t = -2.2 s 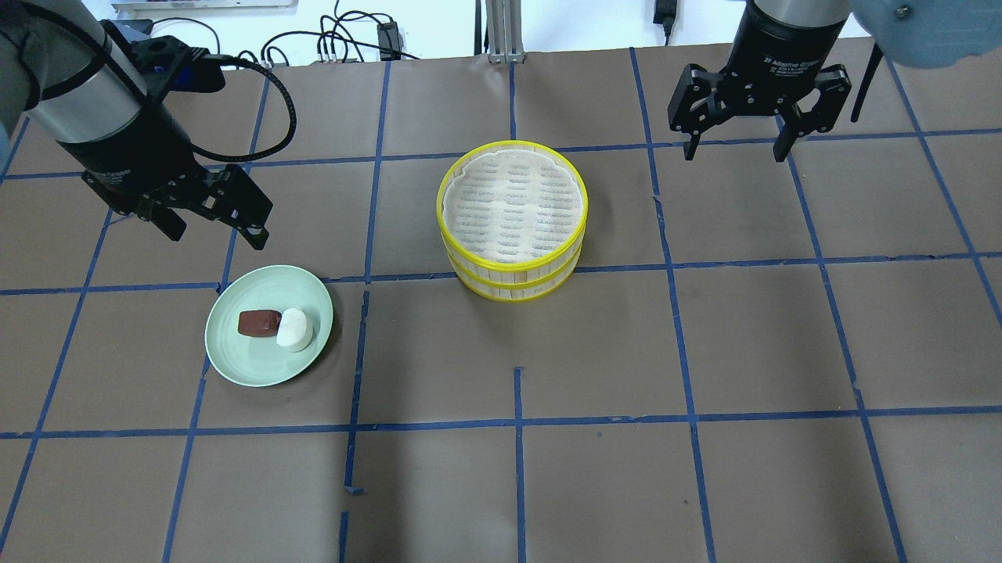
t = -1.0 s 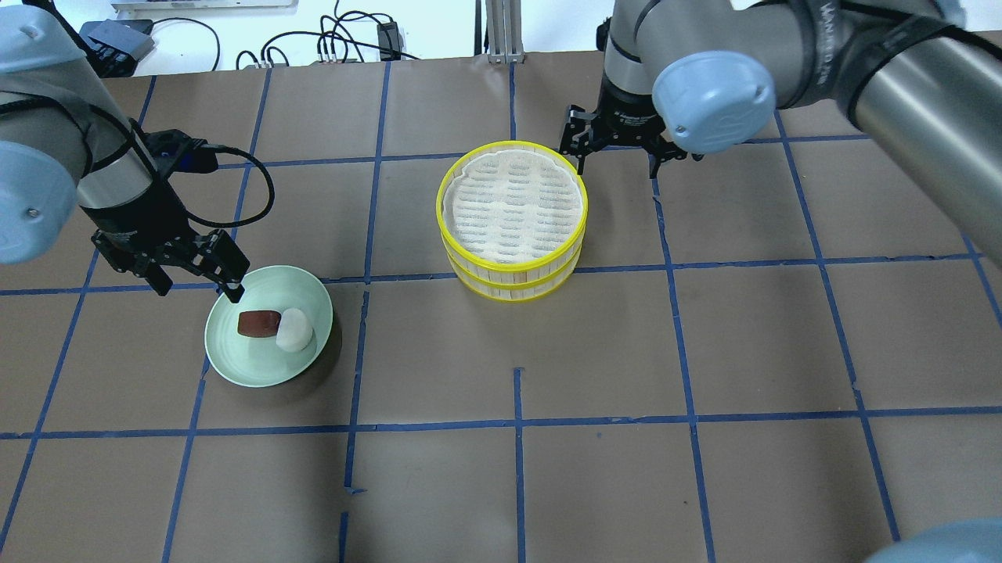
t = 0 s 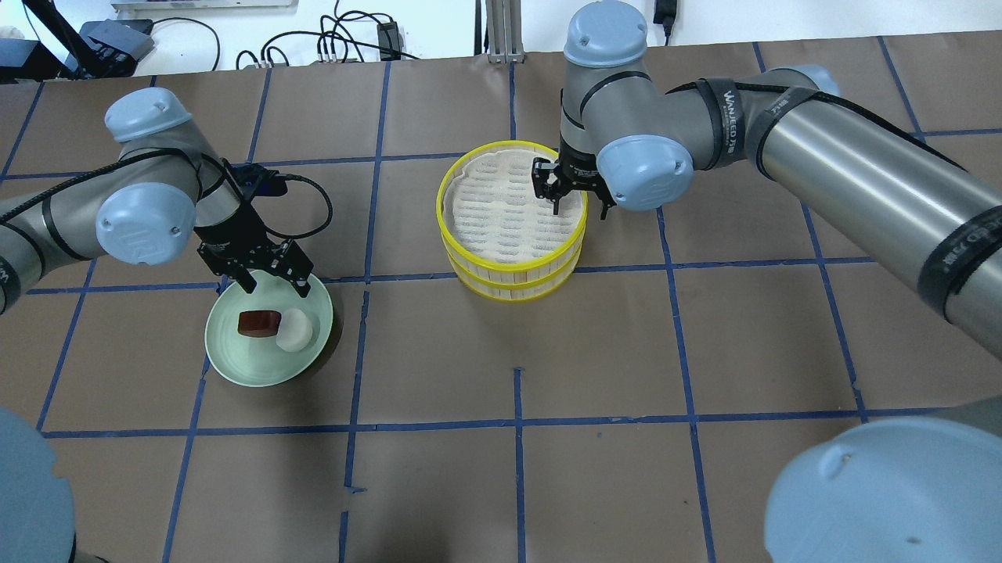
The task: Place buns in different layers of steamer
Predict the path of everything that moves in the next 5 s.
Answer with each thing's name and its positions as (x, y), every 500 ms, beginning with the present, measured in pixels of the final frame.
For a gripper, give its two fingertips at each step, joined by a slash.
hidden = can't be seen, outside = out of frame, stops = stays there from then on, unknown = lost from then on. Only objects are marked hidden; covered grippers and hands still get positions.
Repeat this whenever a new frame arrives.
yellow-rimmed steamer tier: (512, 213) (509, 209) (519, 198) (566, 190) (668, 171) (701, 166) (698, 173) (697, 174) (697, 174) (697, 174) (688, 174)
white bun: (294, 328) (297, 330) (301, 332) (303, 333) (303, 334) (300, 335) (298, 321) (389, 261) (478, 204) (508, 206) (481, 224)
robot's left gripper: (255, 290)/(304, 294) (272, 311)/(321, 310) (291, 313)/(340, 310) (289, 313)/(339, 311) (291, 332)/(340, 329) (291, 335)/(326, 335) (299, 317)/(304, 317) (330, 250)/(335, 249) (478, 196)/(482, 195) (492, 201)/(528, 190) (454, 190)/(509, 185)
robot's right gripper: (554, 207)/(605, 213) (577, 210)/(583, 211) (596, 199)/(602, 200) (695, 177)/(701, 177) (762, 156)/(770, 156) (799, 153)/(806, 153) (795, 160)/(802, 160) stops

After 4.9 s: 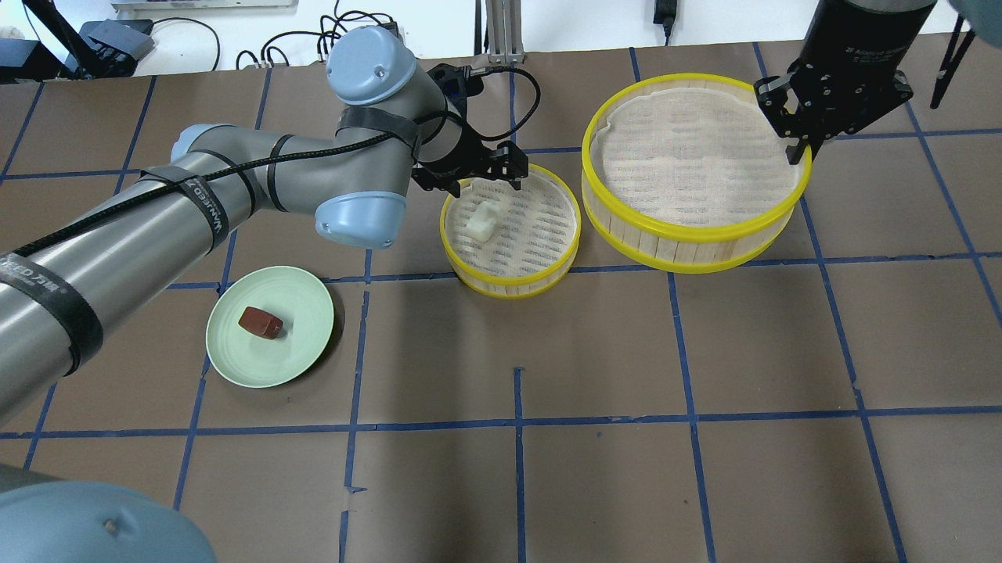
yellow-rimmed steamer tier: (697, 174) (640, 176) (583, 178) (527, 180) (509, 198) (506, 209) (504, 204) (503, 202) (504, 205) stops
brown bun: (260, 322) (260, 322) (260, 322) (260, 322) (260, 322) (259, 319) (254, 288) (266, 249) (302, 217) (338, 185) (344, 181)
robot's left gripper: (461, 192)/(515, 185) (390, 197)/(443, 202) (292, 252)/(348, 261) (231, 296)/(288, 304) (229, 320)/(282, 326) (247, 328)/(277, 331) (246, 287)/(254, 288) (298, 210)/(307, 210) (346, 180)/(354, 180) stops
robot's right gripper: (792, 159)/(799, 159) (766, 164)/(774, 165) (662, 171)/(668, 172) (599, 189)/(604, 190) (578, 203)/(584, 204) (577, 215)/(582, 216) (574, 204)/(579, 205) (574, 212)/(579, 212) stops

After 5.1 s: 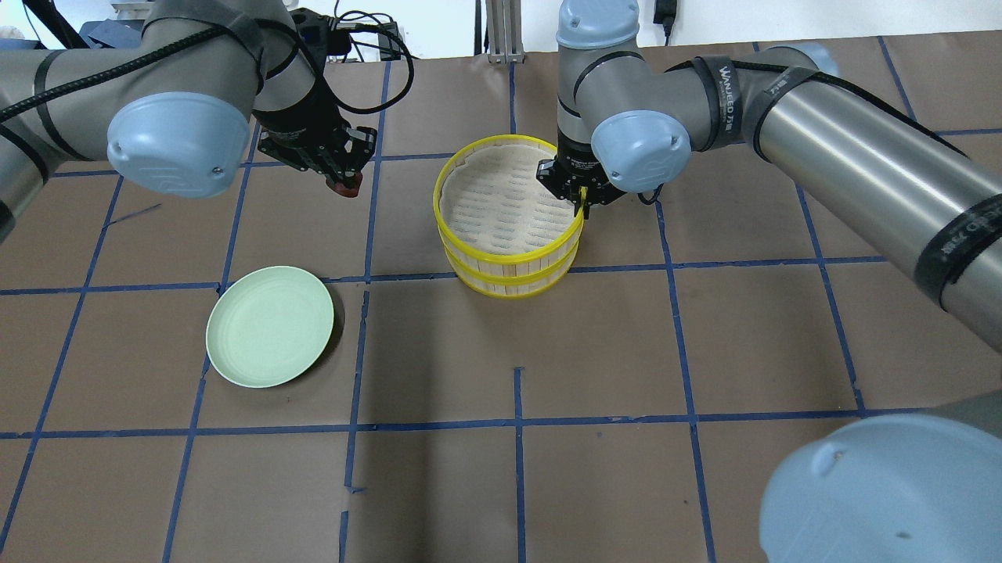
brown bun: (343, 181) (344, 188) (348, 193) (349, 200) (347, 197) (381, 186) (422, 180) (463, 173) (487, 198) (499, 243) (502, 245)
robot's left gripper: (341, 183)/(350, 183) (341, 189)/(349, 189) (344, 193)/(352, 194) (346, 201)/(355, 202) (341, 199)/(349, 199) (384, 187)/(392, 186) (421, 184)/(429, 181) (459, 174)/(466, 169) (490, 177)/(507, 165) (470, 183)/(521, 148) (386, 168)/(445, 155)
robot's right gripper: (579, 212)/(584, 213) (578, 212)/(584, 213) (576, 209)/(582, 210) (575, 216)/(585, 218) (569, 221)/(596, 226) (570, 227)/(601, 232) (571, 222)/(605, 227) (619, 169)/(661, 175) (691, 151)/(763, 155) (687, 160)/(772, 162) (689, 161)/(774, 161)

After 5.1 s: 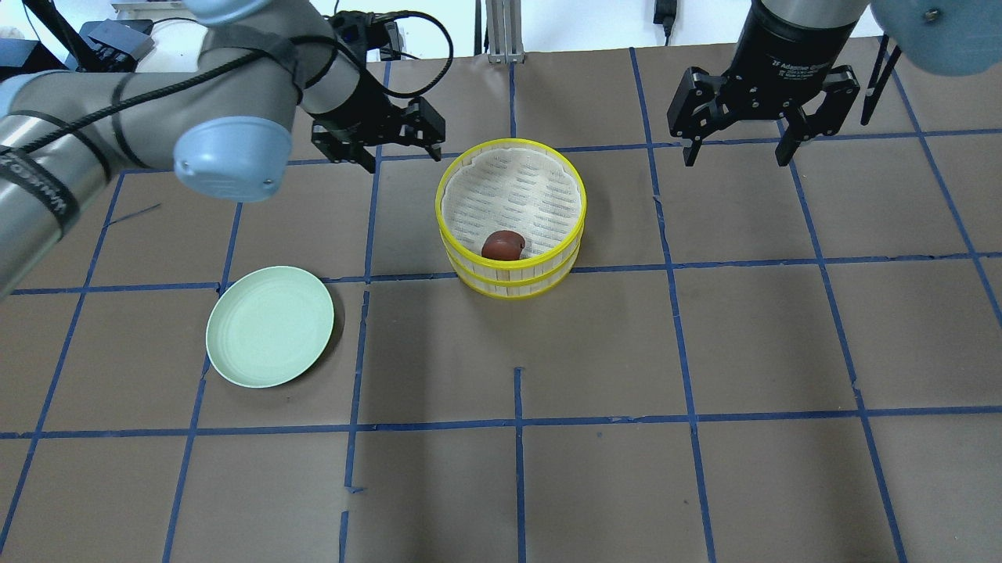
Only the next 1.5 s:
robot's left gripper: (371, 169)/(431, 158) (252, 204)/(325, 201) (231, 221)/(308, 219) (230, 226)/(307, 225)

